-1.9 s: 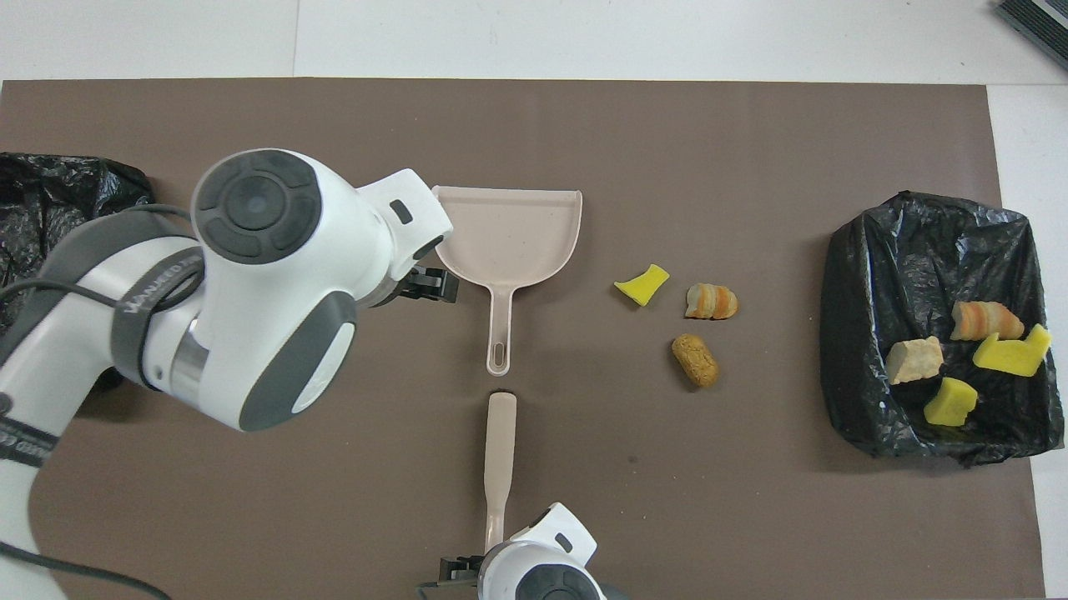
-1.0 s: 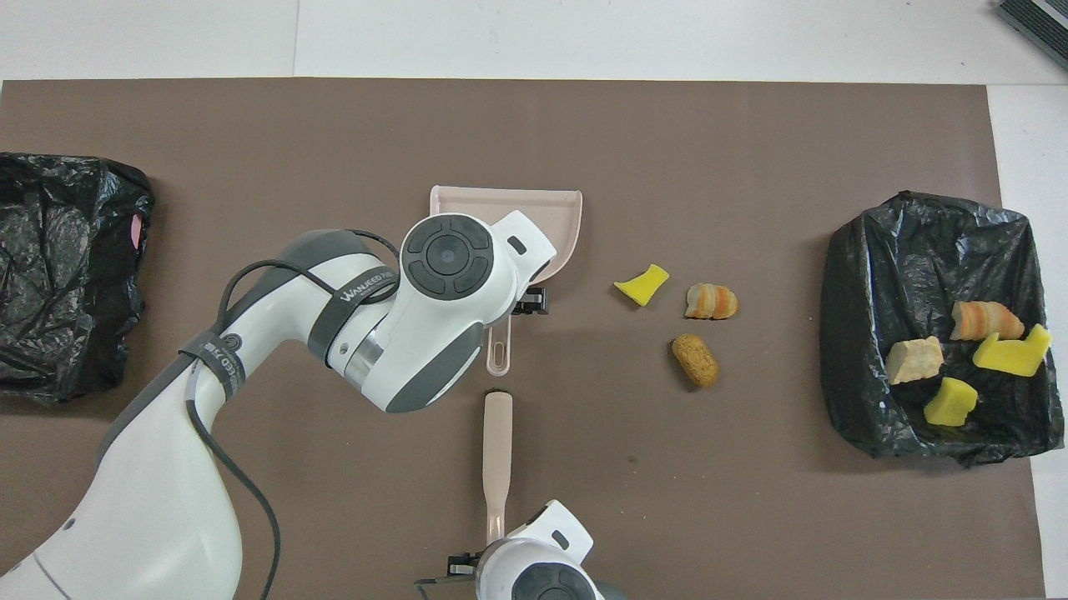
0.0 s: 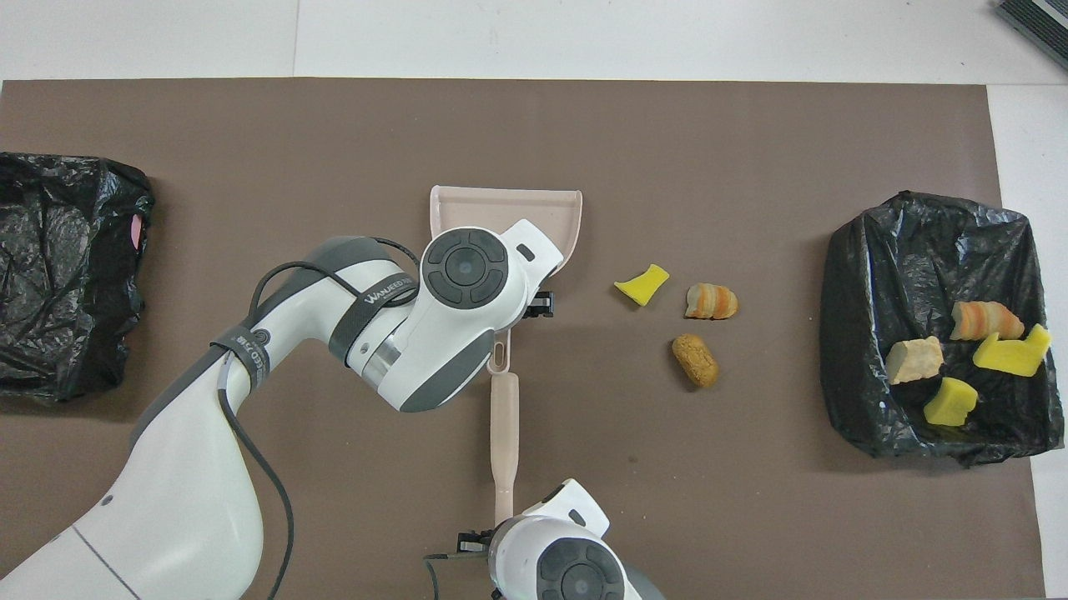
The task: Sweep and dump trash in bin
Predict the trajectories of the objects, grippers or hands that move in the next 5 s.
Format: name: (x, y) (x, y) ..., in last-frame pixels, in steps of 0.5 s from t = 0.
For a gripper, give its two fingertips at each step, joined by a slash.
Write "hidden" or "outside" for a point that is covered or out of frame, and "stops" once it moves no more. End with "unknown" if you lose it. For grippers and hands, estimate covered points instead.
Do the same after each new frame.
pale pink dustpan: (506, 253) (504, 251) (489, 232) (480, 235) (473, 248) (471, 256) (472, 260) (476, 276) (490, 312) (503, 327) (507, 334)
beige hand brush: (504, 473) (506, 473) (506, 474) (509, 475) (510, 475) (506, 475) (501, 471) (519, 471) (620, 468) (715, 436) (734, 421)
robot's left gripper: (529, 305)/(473, 306) (509, 313)/(488, 313) (478, 294)/(457, 291) (436, 299)/(418, 288) (413, 293)/(399, 276) (396, 286)/(388, 267) (398, 288)/(391, 268) (399, 296)/(394, 276) (414, 325)/(411, 305) (427, 345)/(423, 324) (431, 348)/(428, 327)
robot's right gripper: (501, 538)/(495, 538) (504, 538)/(498, 538) (508, 538)/(491, 538) (515, 538)/(483, 538) (514, 532)/(476, 532) (517, 522)/(482, 520) (508, 517)/(491, 516) (517, 519)/(499, 517) (628, 519)/(608, 519) (744, 483)/(724, 484) (789, 460)/(770, 463)

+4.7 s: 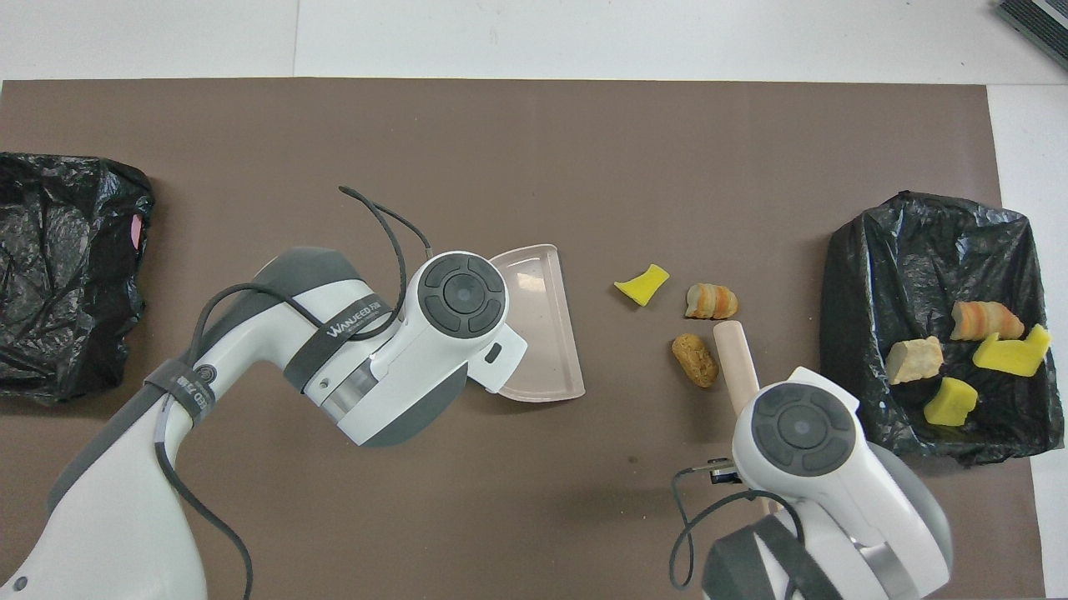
pale pink dustpan: (507, 332) (507, 336) (507, 341) (501, 350) (499, 353) (494, 335) (492, 321) (496, 327) stops
beige hand brush: (751, 423) (724, 420) (697, 417) (617, 429) (599, 409) (733, 355) (769, 337) (702, 359) (619, 395) (580, 407) (636, 350)
yellow and green sponge piece: (643, 283) (643, 283) (643, 283) (643, 283) (643, 283) (643, 283) (643, 283) (630, 283) (578, 279) (571, 284) (571, 285)
orange striped bread piece: (711, 302) (711, 302) (711, 302) (711, 302) (711, 302) (711, 302) (711, 302) (652, 311) (574, 328) (523, 358) (517, 360)
brown oval nugget: (694, 360) (673, 361) (651, 362) (547, 375) (500, 357) (491, 332) (489, 319) (491, 325) stops
robot's left gripper: (431, 348)/(427, 327) (431, 349)/(427, 328) (428, 354)/(424, 333) (419, 372)/(416, 351) (417, 375)/(413, 354) (409, 356)/(404, 336) (410, 344)/(405, 324) (412, 353)/(407, 333) stops
robot's right gripper: (773, 468)/(754, 471) (775, 465)/(757, 468) (733, 459)/(716, 462) (629, 475)/(613, 477) (595, 464)/(578, 465) (763, 389)/(744, 391) (792, 374)/(774, 378) (720, 399)/(703, 403) (636, 436)/(620, 440) (593, 454)/(578, 455) (657, 398)/(639, 401)

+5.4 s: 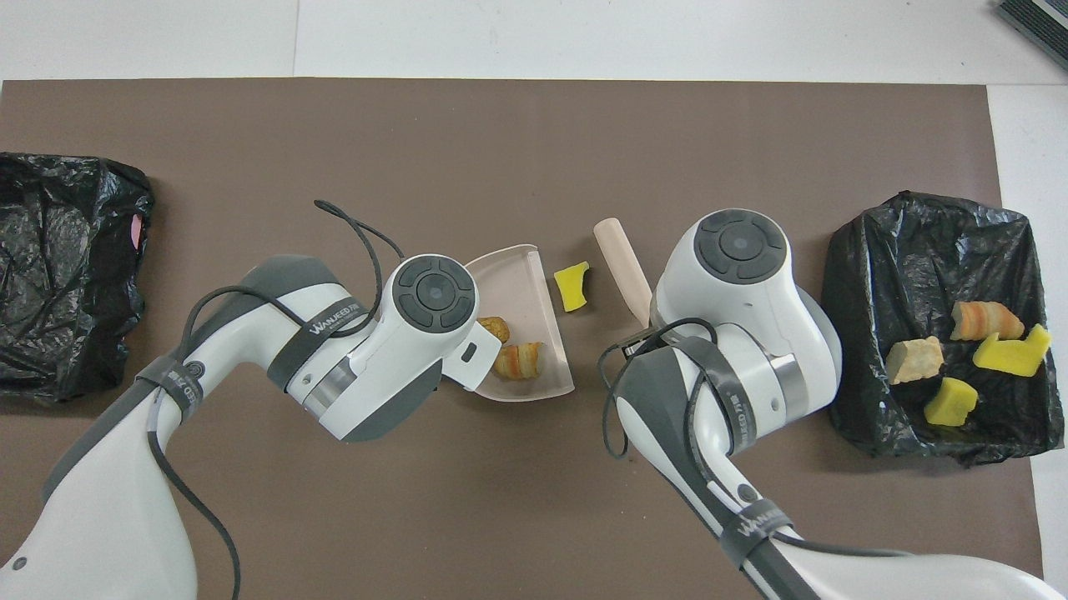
pale pink dustpan: (496, 332) (496, 332) (490, 333) (479, 329) (425, 299) (351, 276) (219, 249) (42, 239) (0, 248) hidden hidden
beige hand brush: (649, 307) (579, 356) (594, 353) (642, 393) (597, 473) (570, 490) (560, 491) stops
yellow and green sponge piece: (571, 285) (532, 317) (532, 323) (523, 323) (472, 294) (396, 272) (275, 243) (88, 237) (0, 251) (5, 262) (20, 258)
orange striped bread piece: (517, 360) (517, 360) (510, 367) (498, 366) (445, 339) (375, 318) (256, 296) (74, 292) (0, 300) hidden (33, 323)
brown oval nugget: (484, 330) (484, 330) (478, 331) (468, 328) (413, 299) (339, 279) (212, 254) (28, 246) hidden hidden (35, 288)
robot's left gripper: (411, 356)/(406, 336) (410, 356)/(406, 337) (405, 353)/(402, 333) (393, 344)/(391, 323) (334, 312)/(333, 291) (252, 294)/(250, 272) (103, 272)/(100, 248) outside outside outside outside
robot's right gripper: (669, 347)/(653, 353) (599, 394)/(583, 399) (613, 393)/(596, 395) (659, 442)/(638, 442) (611, 529)/(591, 529) (577, 544)/(558, 543) (567, 543)/(549, 541) (563, 542)/(545, 541) (563, 542)/(545, 541) (563, 544)/(545, 544) (575, 550)/(534, 548)

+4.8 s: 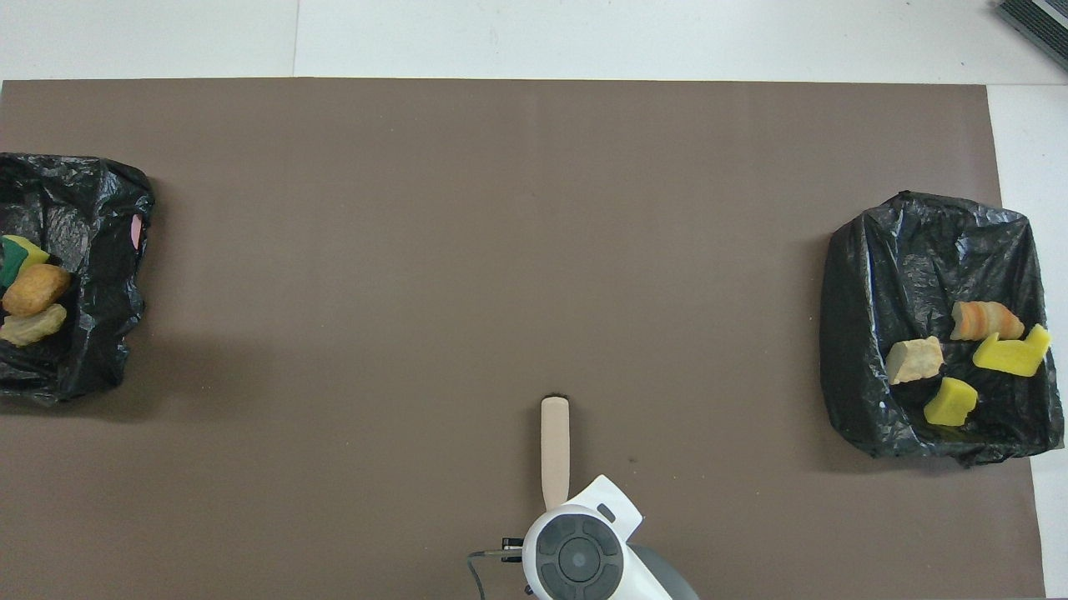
pale pink dustpan: hidden hidden (35, 201) (165, 183) (322, 182) (431, 195) (494, 219) (533, 238) stops
robot's left gripper: outside outside outside (52, 232)/(37, 209) (270, 257)/(250, 244) (413, 275)/(391, 271) (503, 293)/(482, 292) (538, 302)/(518, 302) (558, 297)/(502, 296) (519, 271)/(454, 270) (432, 241)/(360, 240)
robot's right gripper: (566, 549)/(543, 548) (578, 542)/(513, 540) (601, 468)/(533, 465) (743, 366)/(666, 368) (898, 324)/(809, 320) (1034, 308)/(940, 308) (1054, 305)/(959, 311) outside/(975, 312) outside/(982, 321) stops

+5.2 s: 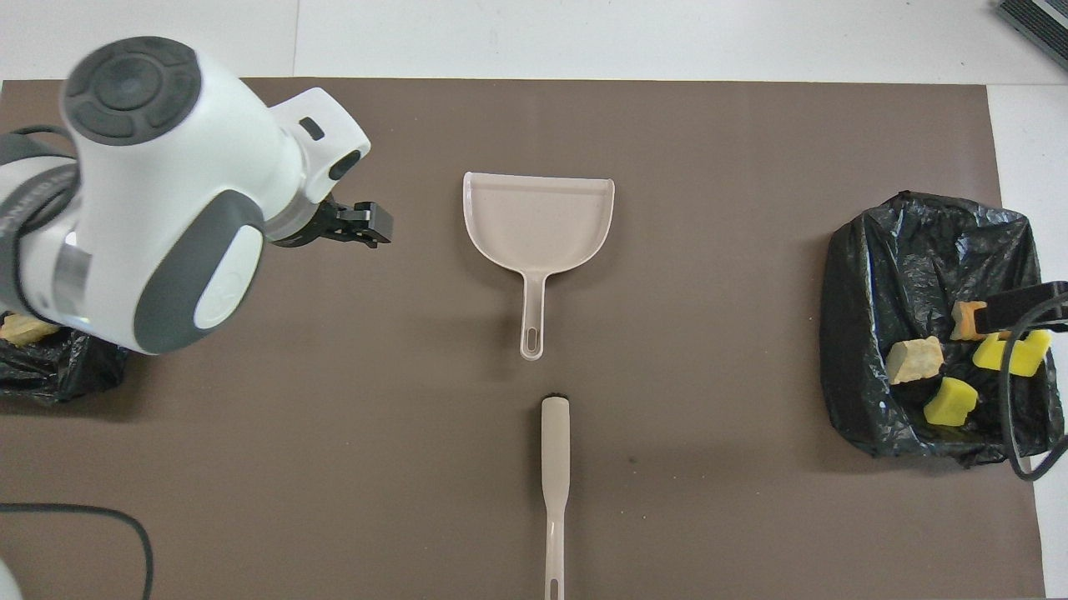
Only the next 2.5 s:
robot's left gripper: (373, 235)/(296, 232) (197, 249)/(103, 239) (123, 276)/(20, 266) (97, 283)/outside stops

